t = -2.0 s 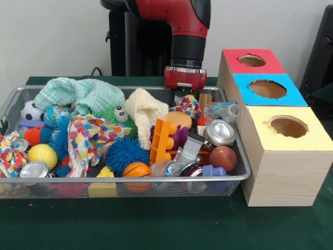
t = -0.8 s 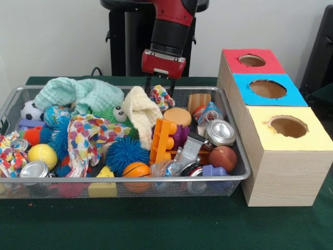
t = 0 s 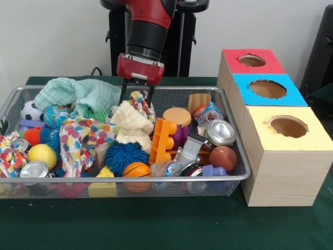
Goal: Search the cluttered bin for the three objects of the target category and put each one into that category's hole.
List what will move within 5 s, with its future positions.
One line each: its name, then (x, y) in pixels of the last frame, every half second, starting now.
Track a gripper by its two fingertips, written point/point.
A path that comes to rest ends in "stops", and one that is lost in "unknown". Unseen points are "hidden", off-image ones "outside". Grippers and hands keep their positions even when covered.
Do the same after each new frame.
crumpled polka-dot paper: (141, 107) (134, 107) (126, 102) (111, 85) stops
cream cloth: (133, 126) (127, 128) (126, 128) (136, 120) stops
gripper: (140, 112)/(123, 109) (128, 113)/(110, 109) (117, 108)/(99, 104) (87, 98)/(68, 92) (65, 95)/(45, 89) (63, 104)/(42, 99) (48, 115)/(26, 110) (33, 119)/(11, 115) (40, 140)/(19, 138) (45, 159)/(24, 159) (48, 160)/(27, 160)

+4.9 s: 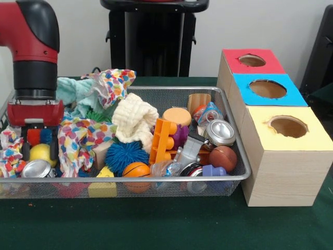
pale yellow plush toy: (1, 187) (1, 187) (1, 187) (1, 187) (1, 187) (1, 187) (1, 186) (1, 183) (5, 181) (27, 178) (55, 171)
yellow ball: (43, 157) (46, 156) (43, 157) (43, 157) (43, 157) (43, 157) (44, 159) (47, 160) (54, 159) (70, 160) hidden
large polka-dot paper: (82, 142) (87, 144) (92, 144) (93, 146) (93, 146) (93, 146) (95, 146) (96, 145) (98, 144) (109, 141) (124, 138)
crumpled polka-dot paper: (10, 154) (11, 155) (10, 155) (10, 155) (10, 155) (10, 155) (11, 158) (13, 162) (19, 164) (41, 165) (69, 159)
bright blue spiky ball: (62, 140) (61, 138) (62, 136) (62, 136) (62, 136) (62, 136) (63, 136) (63, 136) (67, 136) (78, 135) (75, 137)
crushed black can: (38, 173) (37, 173) (36, 173) (36, 173) (36, 173) (36, 173) (43, 173) (49, 173) (54, 172) (79, 169) (103, 171)
gripper: (47, 160)/(27, 160) (57, 158)/(36, 158) (80, 141)/(59, 141) (68, 127)/(47, 125) (28, 114)/(6, 111) (14, 122)/outside (27, 151)/(8, 149) (20, 164)/(0, 164) (34, 184)/(13, 186) (59, 190)/(38, 193) (79, 189)/(57, 188)

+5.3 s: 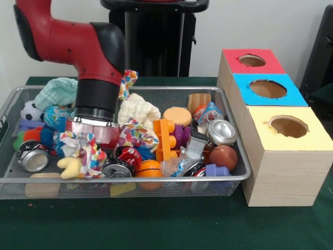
pale yellow plush toy: (71, 167) (81, 162) (78, 167) (69, 177) stops
yellow ball: hidden hidden (84, 138) (78, 129) (73, 121) (69, 113) (68, 115) (71, 128) (72, 131) stops
crumpled polka-dot paper: (116, 87) (123, 86) (132, 84) (134, 81) stops
large polka-dot paper: (134, 137) (140, 135) (139, 130) (129, 127) (120, 129) stops
crumpled polka-dot paper: (86, 155) (98, 150) (99, 149) (90, 149) stops
bright blue spiky ball: (71, 137) (70, 139) (64, 141) (60, 141) (58, 140) (58, 140) (55, 148) (48, 151) stops
crushed black can: (117, 172) (128, 172) (127, 175) (120, 177) stops
crushed black and red can: (33, 156) (33, 156) (31, 157) (28, 158) (28, 158) (27, 158) (22, 160) (14, 163) stops
gripper: (94, 185)/(72, 183) (107, 171)/(86, 166) (102, 156)/(83, 148) (84, 140)/(67, 130) (73, 129)/(58, 118) (68, 119)/(54, 107) (66, 111)/(51, 99) (36, 116)/(18, 106) (18, 127)/outside (23, 141)/(2, 131) (39, 158)/(18, 149)

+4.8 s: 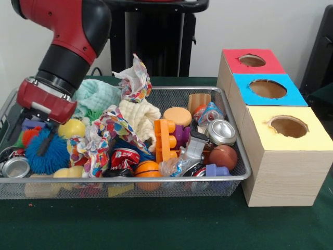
pale yellow plush toy: (70, 177) (70, 177) (70, 179) (71, 179) (71, 179) (71, 179) (71, 179) (71, 180) (74, 180) (75, 181) (78, 180)
crumpled polka-dot paper: (91, 149) (91, 149) (93, 151) (95, 151) (96, 152) (96, 153) (95, 155) (94, 157) (96, 159) (98, 160) (103, 161)
gripper: (32, 151)/(10, 141) (47, 164)/(27, 156) (54, 167)/(34, 159) (56, 168)/(36, 160) (58, 172)/(38, 164) (55, 176)/(33, 168) (54, 180)/(34, 172) (54, 184)/(34, 175) (60, 188)/(41, 180) (64, 189)/(45, 182) (75, 189)/(57, 183)

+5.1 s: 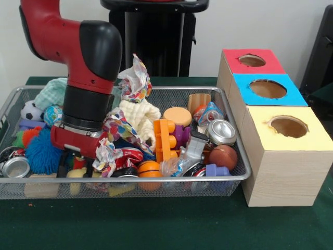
pale yellow plush toy: (78, 180) (81, 180) (83, 181) (85, 181) (86, 179) (85, 176) (96, 156) (99, 139) (95, 109) (115, 86) (130, 73)
large polka-dot paper: (123, 130) (124, 131) (126, 133) (129, 134) (130, 133) (130, 132) (144, 128) (144, 123) (131, 125) (115, 123) (111, 121)
crumpled polka-dot paper: (104, 161) (107, 161) (108, 162) (109, 163) (110, 163) (109, 162) (117, 155) (125, 148) (109, 146) (101, 145) (100, 146)
crushed red cola can: (128, 158) (130, 158) (130, 159) (132, 159) (133, 159) (132, 159) (137, 158) (137, 159) (135, 160) stops
gripper: (77, 189)/(59, 183) (83, 189)/(65, 184) (85, 192)/(69, 186) (87, 192)/(72, 186) (82, 188)/(80, 187) (80, 184)/(79, 183) (89, 170)/(87, 169) (94, 148)/(93, 148) (82, 122)/(80, 121) (102, 92)/(100, 91) (120, 84)/(118, 82)

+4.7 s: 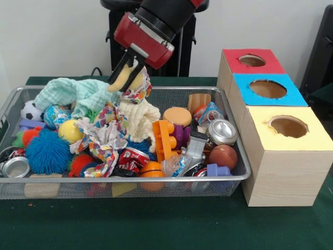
pale yellow plush toy: (127, 79) (133, 70) (145, 59) (177, 59) (210, 61) (236, 58) (233, 45) (216, 36) (202, 30) (198, 26) (200, 30)
gripper: (114, 87)/(112, 86) (120, 80)/(119, 79) (128, 66)/(126, 65) (162, 66)/(160, 65) (195, 74)/(193, 73) (223, 68)/(221, 68) (229, 52)/(227, 51) (203, 42)/(202, 41) (189, 32)/(188, 31) (186, 28)/(185, 27) (189, 33)/(188, 32)

